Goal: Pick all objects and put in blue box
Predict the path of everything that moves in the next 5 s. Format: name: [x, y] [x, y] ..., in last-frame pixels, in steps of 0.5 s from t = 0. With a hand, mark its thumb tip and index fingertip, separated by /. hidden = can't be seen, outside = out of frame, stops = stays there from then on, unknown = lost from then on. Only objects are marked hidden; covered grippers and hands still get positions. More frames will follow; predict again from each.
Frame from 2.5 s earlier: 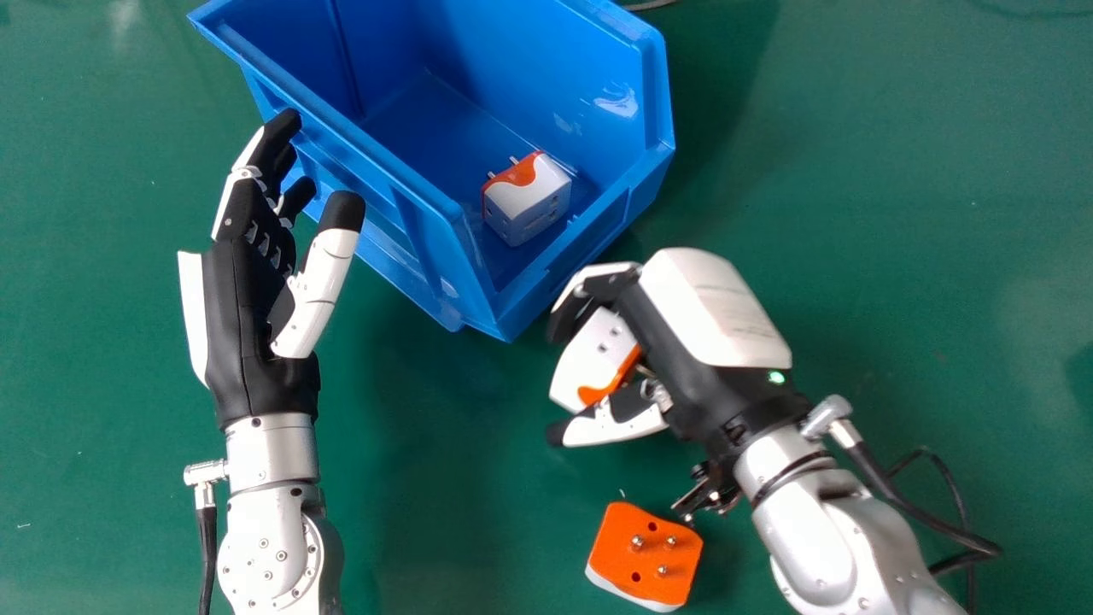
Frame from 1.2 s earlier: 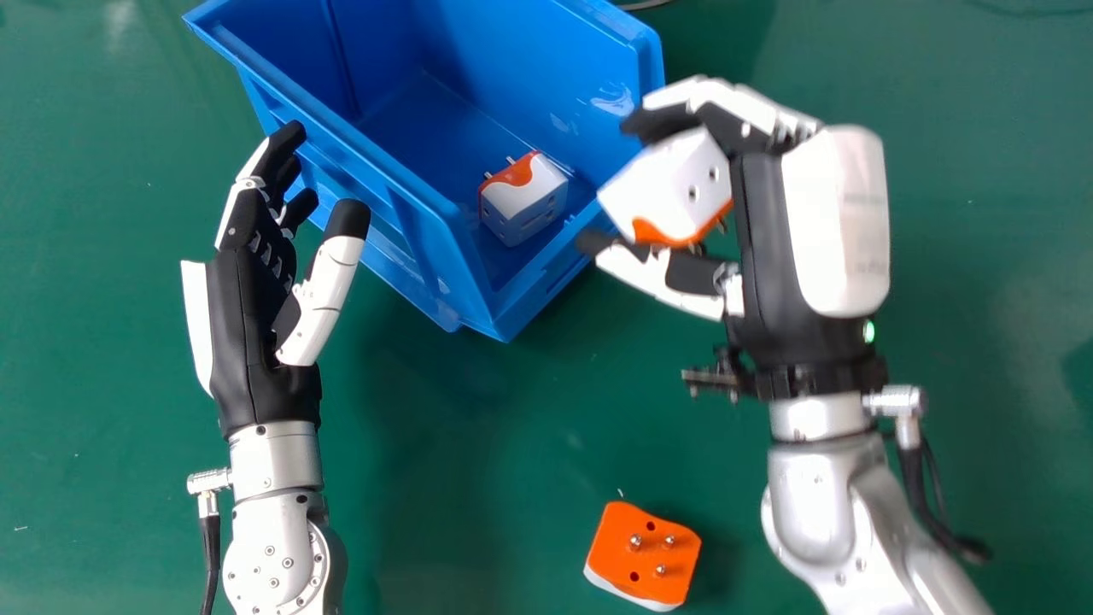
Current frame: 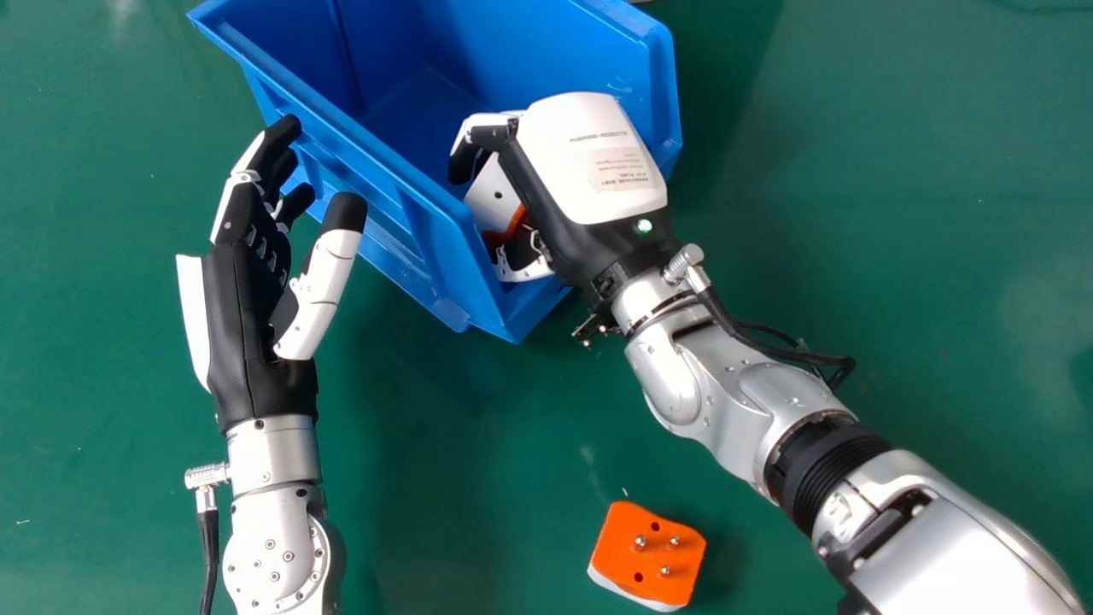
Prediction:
white and orange plug adapter: [500, 198] [473, 211] [446, 224] stops
left robot hand: [348, 200]/[294, 121] [348, 199]/[292, 121] [348, 198]/[290, 121] [348, 198]/[294, 120] [347, 203]/[294, 125] [348, 220]/[294, 138] [355, 231]/[303, 146] [349, 234]/[298, 149] [350, 233]/[301, 149] [351, 229]/[302, 145] [351, 225]/[303, 141]
right robot hand: [492, 261]/[456, 176] [492, 261]/[435, 124] [492, 261]/[413, 72] [488, 203]/[529, 0] [558, 214]/[726, 0] [623, 316]/[827, 70] [632, 417]/[757, 199] [653, 516]/[707, 311] [636, 560]/[670, 344] [630, 578]/[654, 365] [625, 596]/[638, 386]

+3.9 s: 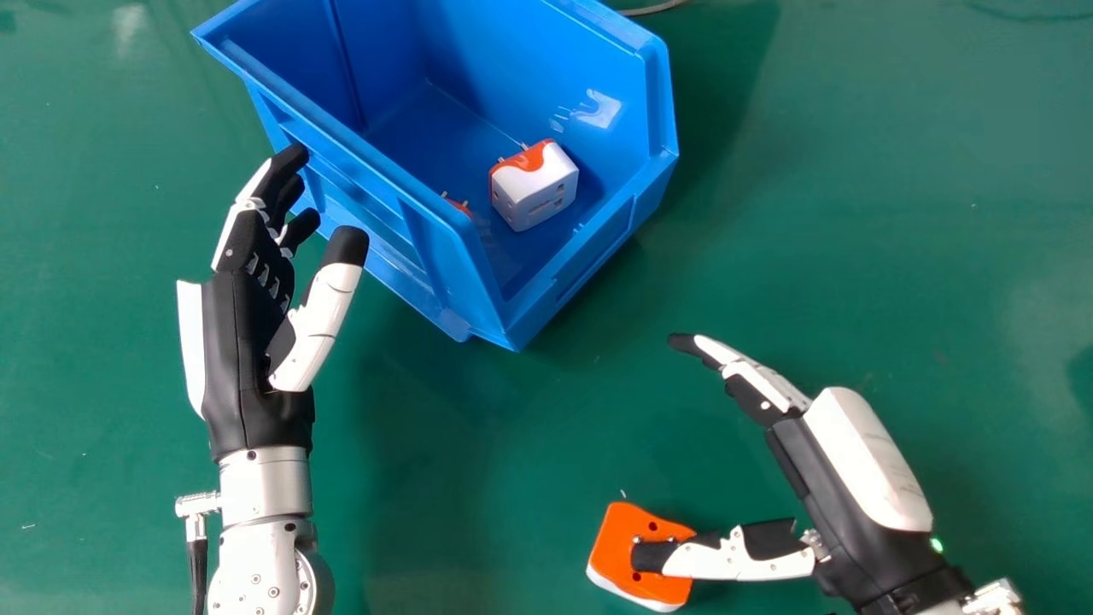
white and orange plug adapter: [644, 557] [644, 557] [644, 557] [643, 555] [636, 545] [630, 536] [626, 528] [631, 529] [635, 521] [627, 511] [646, 438]
left robot hand: [350, 234]/[301, 150] [351, 230]/[302, 146] [351, 226]/[303, 142] [352, 222]/[304, 139] [352, 223]/[304, 140] [353, 223]/[304, 141] [353, 224]/[304, 142] [353, 224]/[304, 142] [351, 224]/[300, 140] [358, 224]/[303, 141] [362, 214]/[304, 133]
right robot hand: [637, 557]/[673, 340] [631, 575]/[657, 361] [626, 592]/[641, 381] [621, 605]/[626, 403] [618, 598]/[611, 425] [614, 590]/[597, 448] [610, 584]/[586, 469] [604, 586]/[586, 481] [601, 579]/[593, 478] [583, 571]/[582, 462] [591, 489]/[610, 382]

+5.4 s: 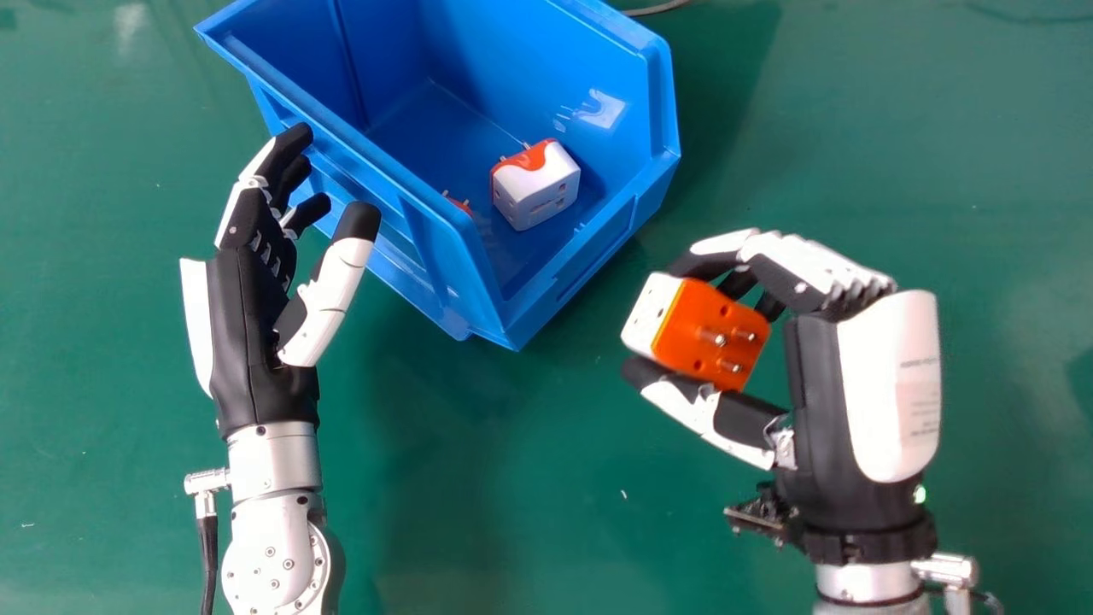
white and orange plug adapter: [446, 231] [446, 229] [446, 227] [446, 224] [446, 224] [444, 220] [434, 219] [430, 217] [412, 207] stops
white and orange plug adapter: [695, 331] [665, 252] [625, 177] [552, 130] [535, 154] [511, 217] [495, 202] [490, 200] [468, 226] stops
right robot hand: [627, 367]/[671, 272] [594, 291]/[641, 187] [554, 221]/[598, 111] [494, 179]/[516, 72] [485, 203]/[500, 103] [485, 261]/[473, 179] [476, 255]/[456, 176] [478, 231]/[429, 118] [492, 278]/[434, 58] [483, 278]/[519, 3] [558, 231]/[687, 2]

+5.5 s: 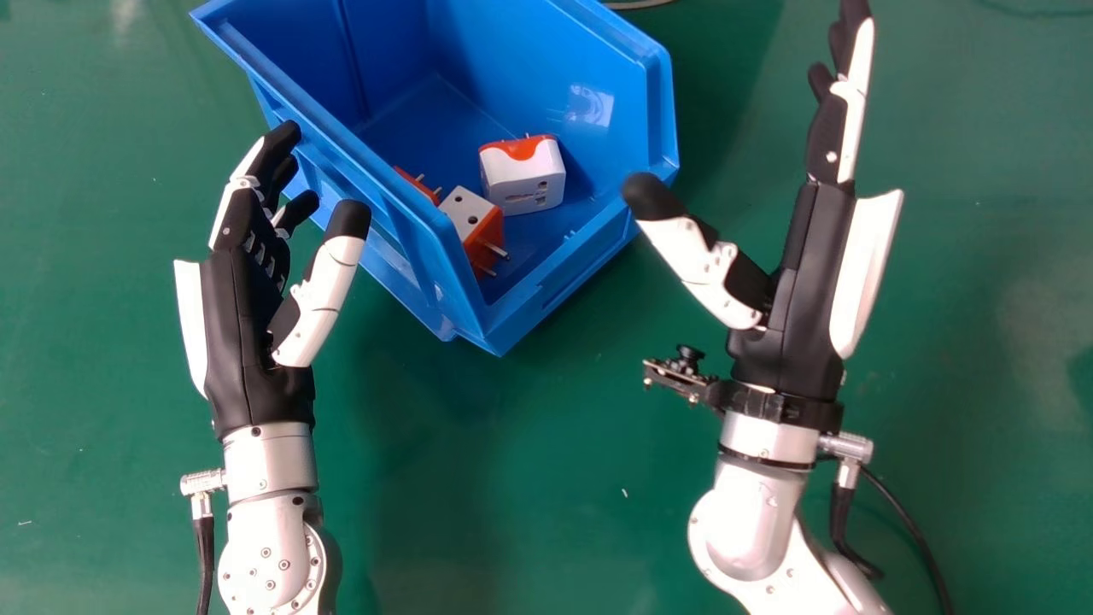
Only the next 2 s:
right robot hand: [634, 184]/[856, 0] [721, 184]/[861, 40] [786, 187]/[856, 78] [783, 180]/[844, 82] [778, 169]/[840, 72]

